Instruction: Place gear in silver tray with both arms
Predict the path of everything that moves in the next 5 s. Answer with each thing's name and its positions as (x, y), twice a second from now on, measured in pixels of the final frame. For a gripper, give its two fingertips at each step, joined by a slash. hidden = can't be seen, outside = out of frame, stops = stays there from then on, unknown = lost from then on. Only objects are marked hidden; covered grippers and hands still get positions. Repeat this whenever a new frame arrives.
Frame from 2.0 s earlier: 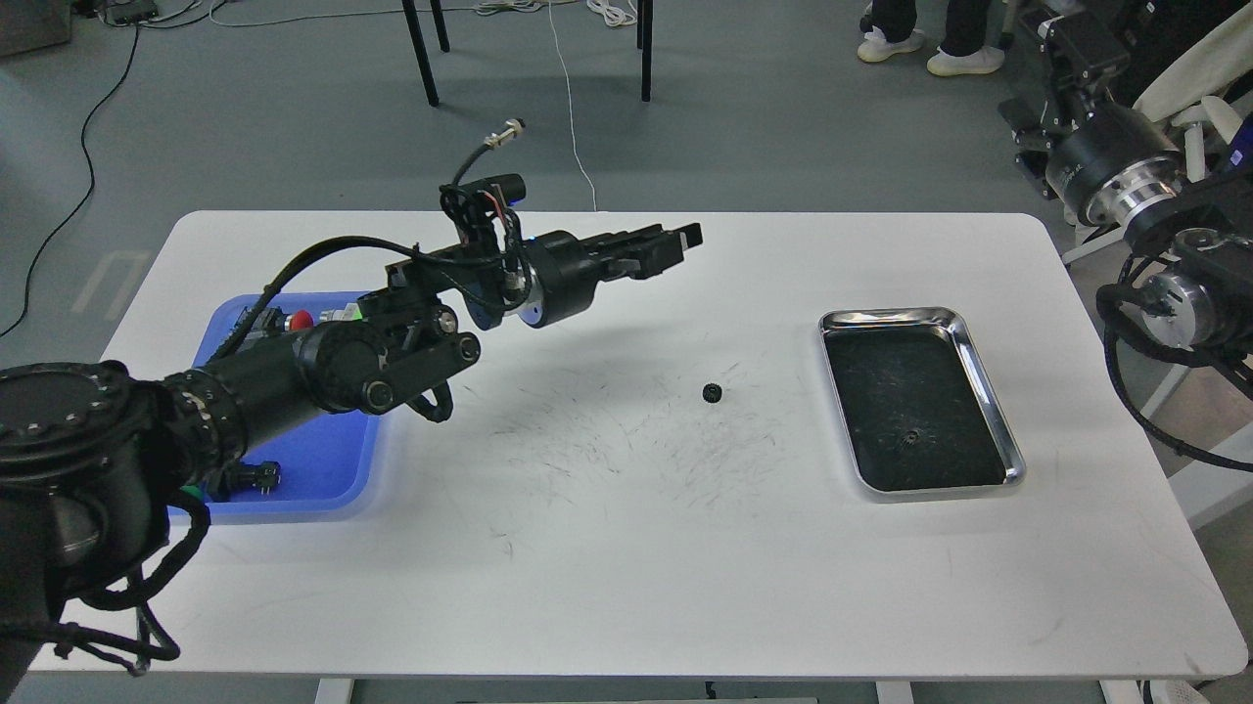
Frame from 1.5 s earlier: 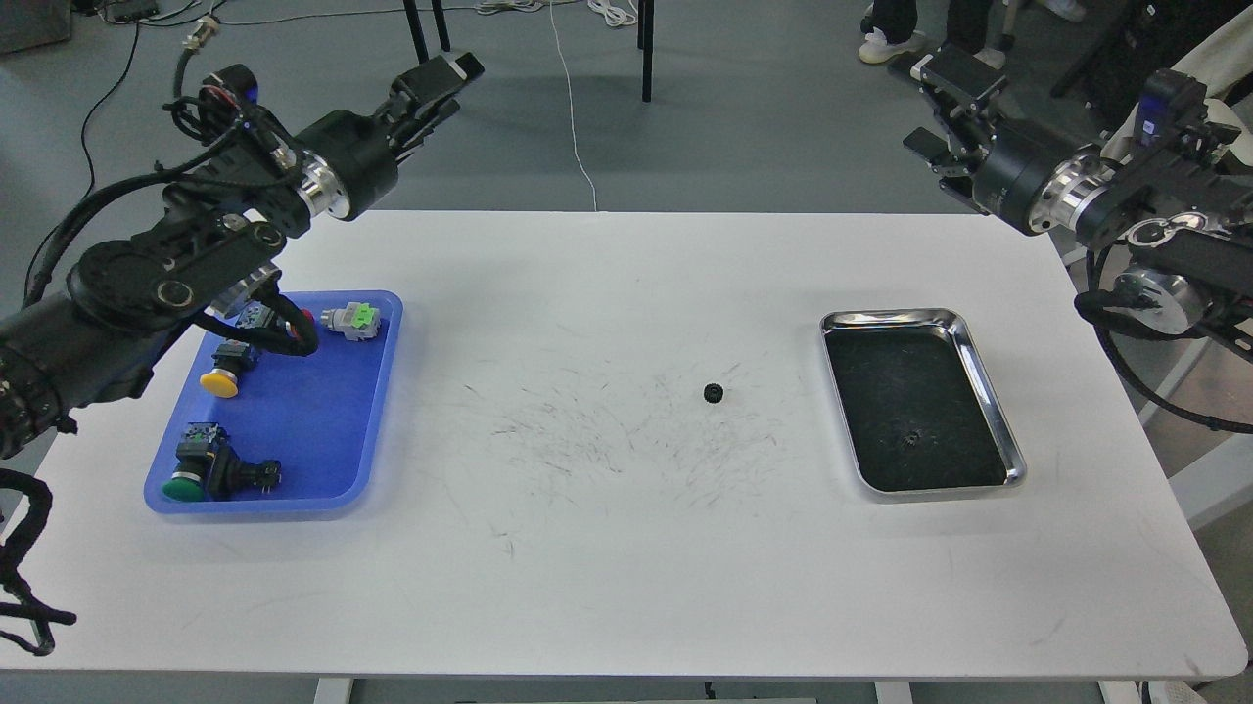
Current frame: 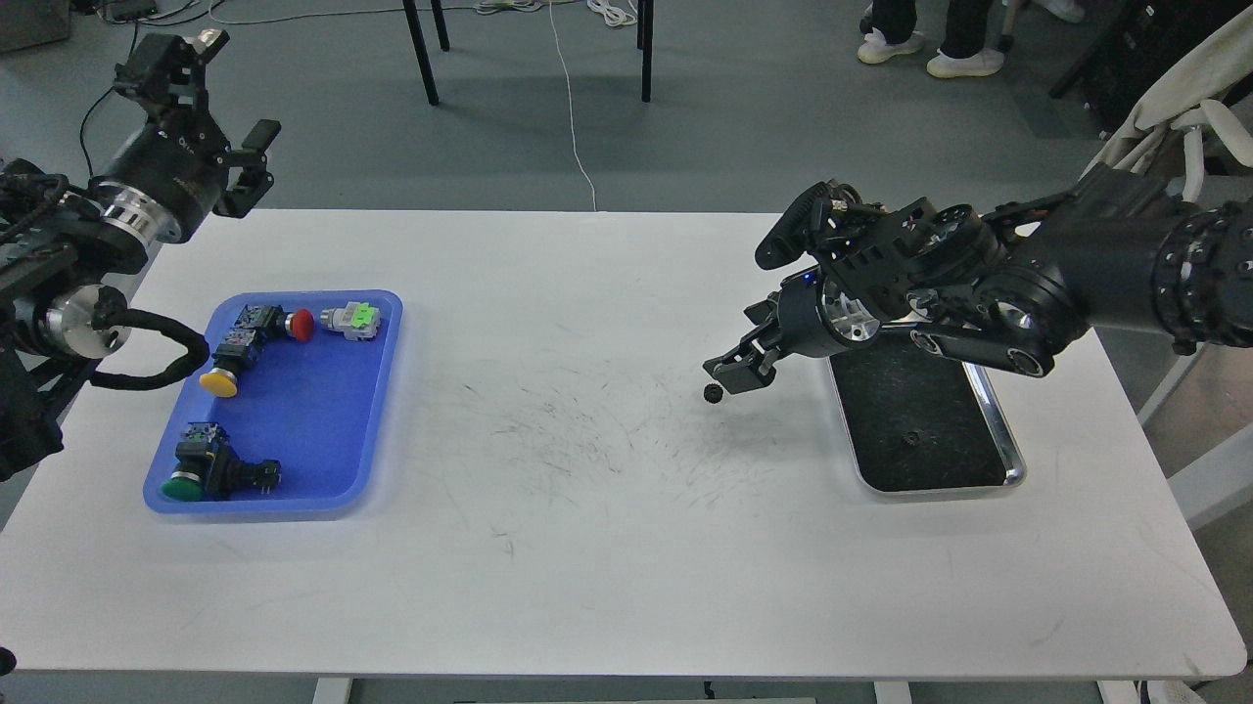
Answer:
small black gear: (713, 393) (713, 393) (713, 393) (713, 393) (713, 393) (718, 396) (713, 369) (793, 333) (886, 377) (875, 447) (883, 443)
robot's left gripper: (217, 37)/(271, 120) (189, 24)/(254, 106) (176, 21)/(243, 104) (168, 19)/(236, 102) (153, 16)/(222, 100) (152, 17)/(221, 100) (141, 16)/(211, 100) (144, 26)/(213, 109) (146, 33)/(214, 115) (146, 41)/(214, 122) (150, 45)/(217, 125)
robot's right gripper: (718, 374)/(755, 325) (703, 402)/(738, 353) (717, 404)/(748, 365) (708, 403)/(735, 369) (708, 409)/(725, 388) (719, 399)/(727, 389) (720, 373)/(720, 373) (812, 307)/(813, 306) (883, 371)/(883, 370) (903, 404)/(904, 403) (901, 404)/(925, 385)

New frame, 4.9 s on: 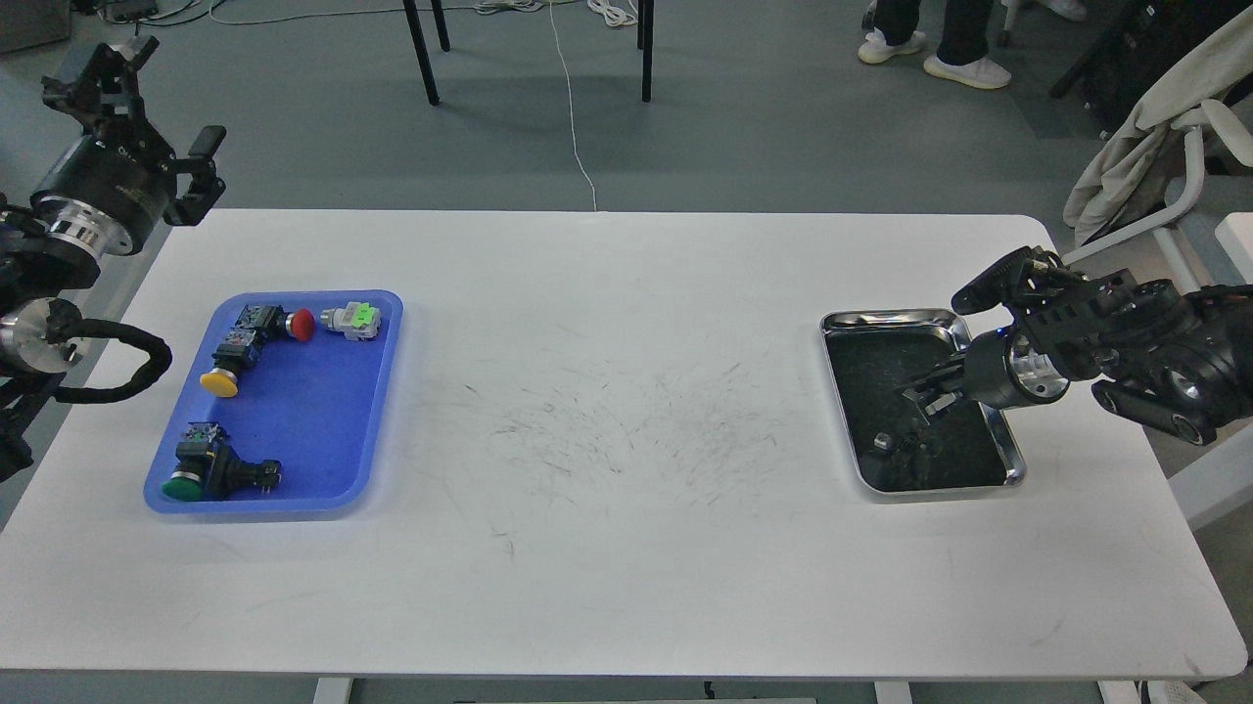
small black gear: (883, 442) (889, 444) (912, 436) stops
robot's left gripper: (150, 45)/(217, 125) (147, 44)/(214, 124) (129, 60)/(194, 142) (176, 74)/(236, 157) (229, 96)/(274, 181) (227, 116)/(274, 199) (225, 104)/(275, 187) (216, 100)/(269, 182) (218, 98)/(272, 181) (217, 105)/(270, 188) (217, 114)/(269, 196)
robot's right gripper: (907, 400)/(918, 391) (878, 377)/(921, 347) (789, 192)/(841, 188) (867, 23)/(881, 84) outside/(899, 65) (914, 9)/(903, 84) (927, 28)/(906, 105) (932, 60)/(896, 138) (932, 63)/(882, 139) (897, 88)/(856, 166) (903, 94)/(864, 172)

